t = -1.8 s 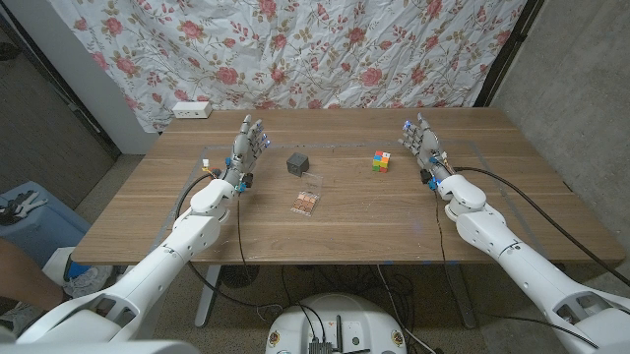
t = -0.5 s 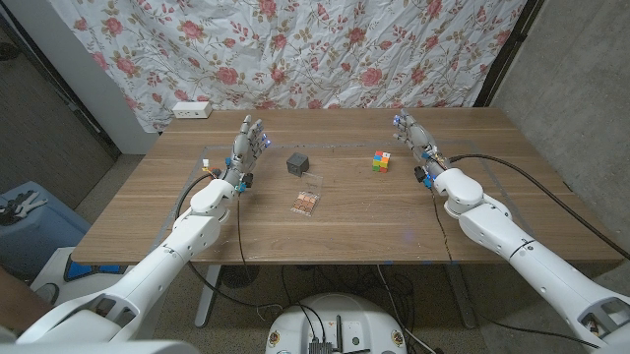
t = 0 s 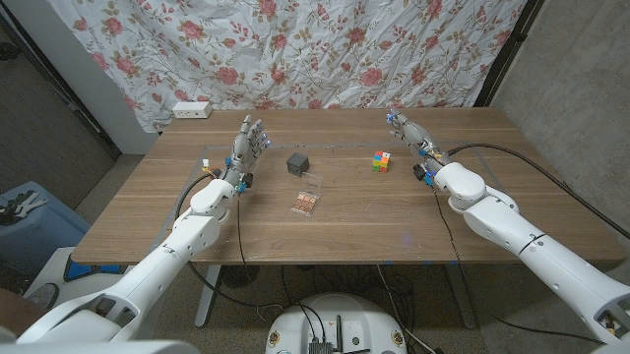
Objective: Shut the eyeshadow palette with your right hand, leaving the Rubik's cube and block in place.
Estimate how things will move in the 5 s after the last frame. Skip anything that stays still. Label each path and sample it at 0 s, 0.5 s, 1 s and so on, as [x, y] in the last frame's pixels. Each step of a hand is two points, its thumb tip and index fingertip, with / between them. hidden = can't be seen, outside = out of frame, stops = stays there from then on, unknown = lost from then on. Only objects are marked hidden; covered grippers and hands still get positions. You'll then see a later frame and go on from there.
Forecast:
right robot hand: [393, 109]/[389, 116] [380, 108]/[380, 114] [367, 114]/[370, 118] [353, 120]/[359, 123] [340, 125]/[347, 128] [327, 131]/[334, 135] [318, 138]/[325, 142] [312, 145]/[321, 149] [309, 151]/[318, 155] [306, 156]/[316, 160] [304, 161]/[314, 165]

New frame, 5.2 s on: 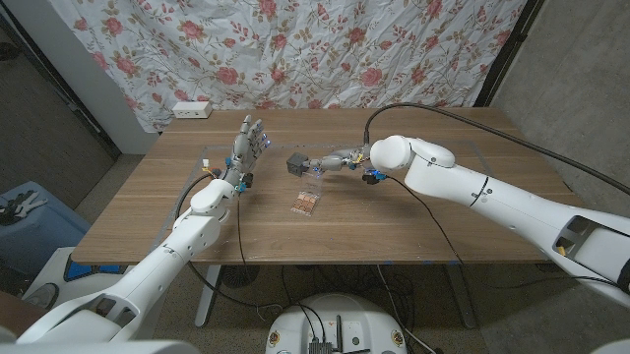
right robot hand: [303, 163]/[313, 167] [302, 163]/[312, 168] [300, 163]/[310, 168] [299, 162]/[309, 170] [298, 162]/[309, 171] [297, 161]/[310, 173] [295, 161]/[309, 173] [293, 162]/[307, 174] [291, 163]/[305, 175] [289, 166]/[303, 177] [287, 169]/[301, 178]

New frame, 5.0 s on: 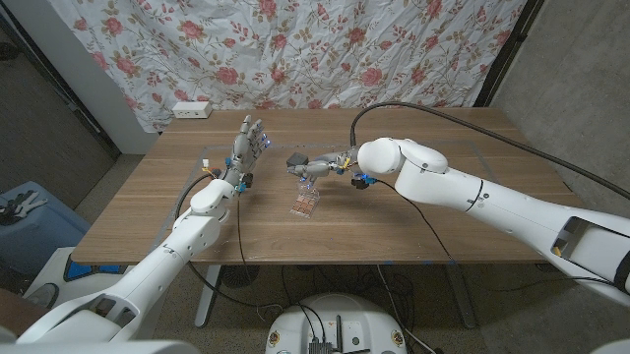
right robot hand: [287, 169]/[301, 178] [285, 172]/[300, 180] [283, 175]/[298, 183] [283, 179]/[297, 185] [282, 183]/[295, 187] [282, 190]/[294, 190] [281, 197]/[292, 193] [279, 204]/[289, 197] [279, 210]/[286, 200] [282, 213]/[286, 202] [284, 216]/[288, 205]

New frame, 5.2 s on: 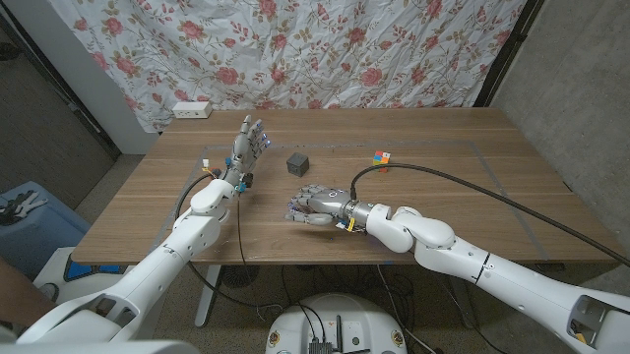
right robot hand: [285, 217]/[289, 206] [287, 218]/[290, 208] [288, 219]/[290, 208] [289, 220]/[289, 208] [289, 220]/[288, 208] [287, 217]/[288, 207] [283, 212]/[285, 201] [285, 199]/[287, 189] [287, 184]/[289, 175] [299, 169]/[300, 162] [310, 154]/[311, 149]

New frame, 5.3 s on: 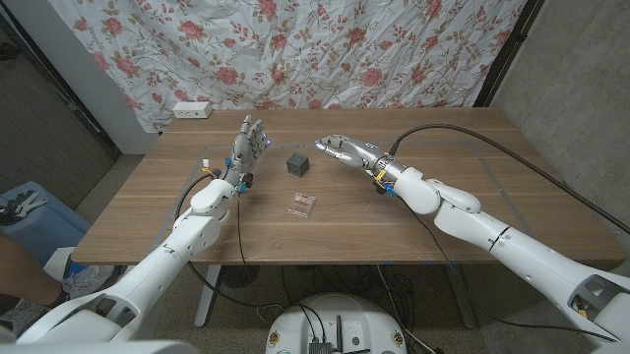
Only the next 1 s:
right robot hand: [317, 146]/[317, 142] [340, 133]/[340, 130] [357, 126]/[357, 124]

